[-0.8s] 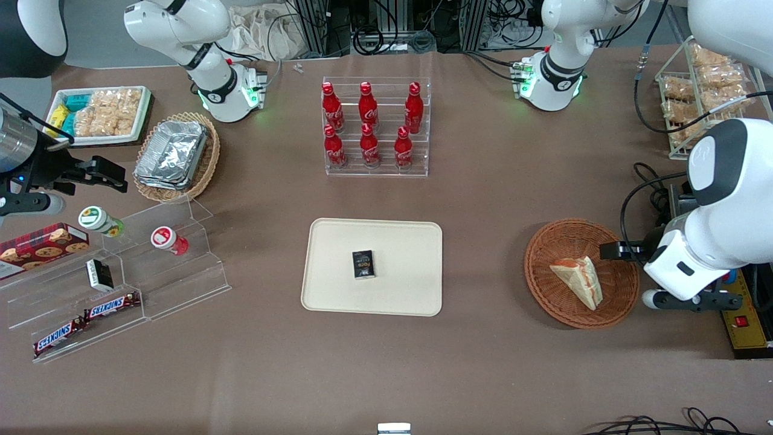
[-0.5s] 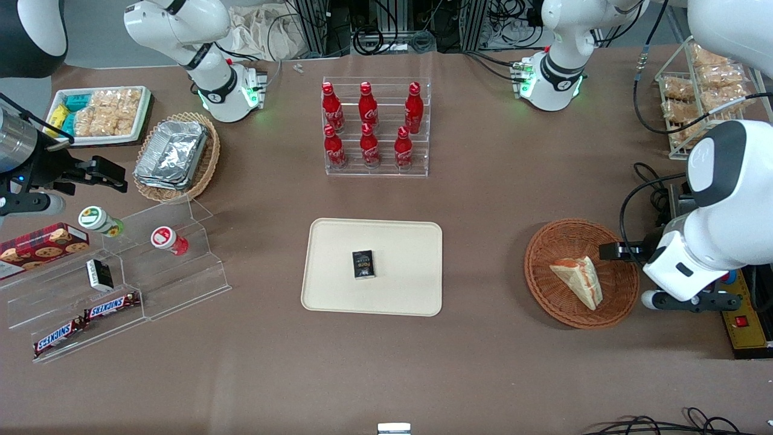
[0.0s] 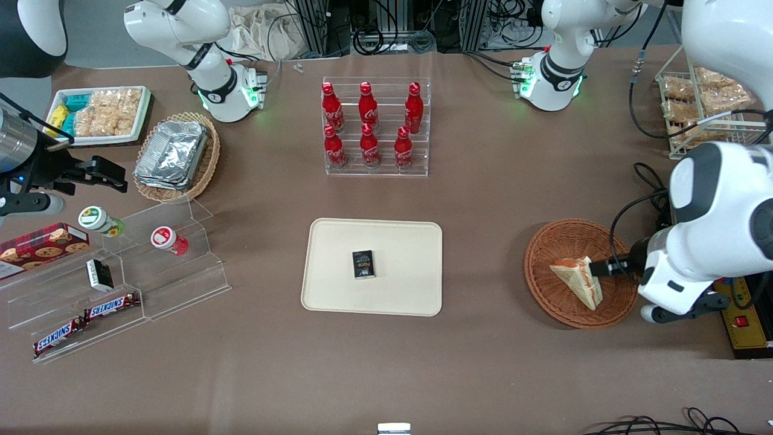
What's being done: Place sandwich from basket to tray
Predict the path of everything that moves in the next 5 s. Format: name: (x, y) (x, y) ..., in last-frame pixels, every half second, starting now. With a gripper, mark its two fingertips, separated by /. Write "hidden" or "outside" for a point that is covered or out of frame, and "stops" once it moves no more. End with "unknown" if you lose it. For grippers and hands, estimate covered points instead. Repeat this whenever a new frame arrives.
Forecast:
gripper: (595, 279)/(635, 267) (581, 301)/(607, 278) (576, 299)/(599, 276) (574, 300)/(595, 276) (588, 297)/(613, 272) (572, 287)/(595, 266) (576, 287)/(586, 277) (591, 282)/(597, 277) (520, 273)/(527, 269) (435, 266)/(443, 265) (422, 271)/(429, 269)

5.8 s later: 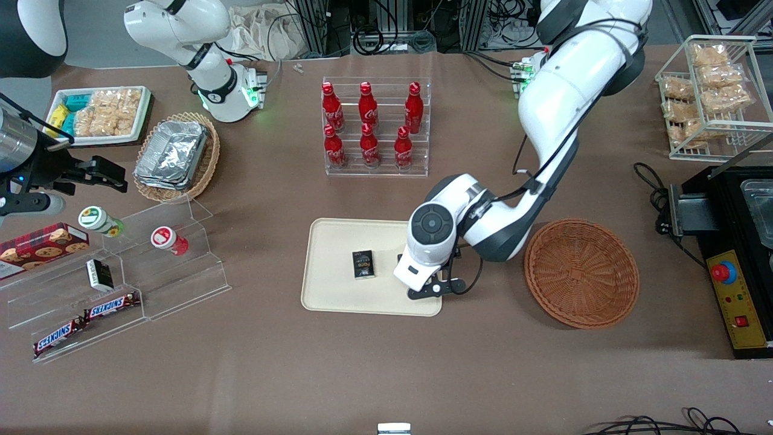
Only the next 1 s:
gripper: (413, 271)/(447, 265) (490, 287)/(529, 274) (575, 268)/(618, 263)

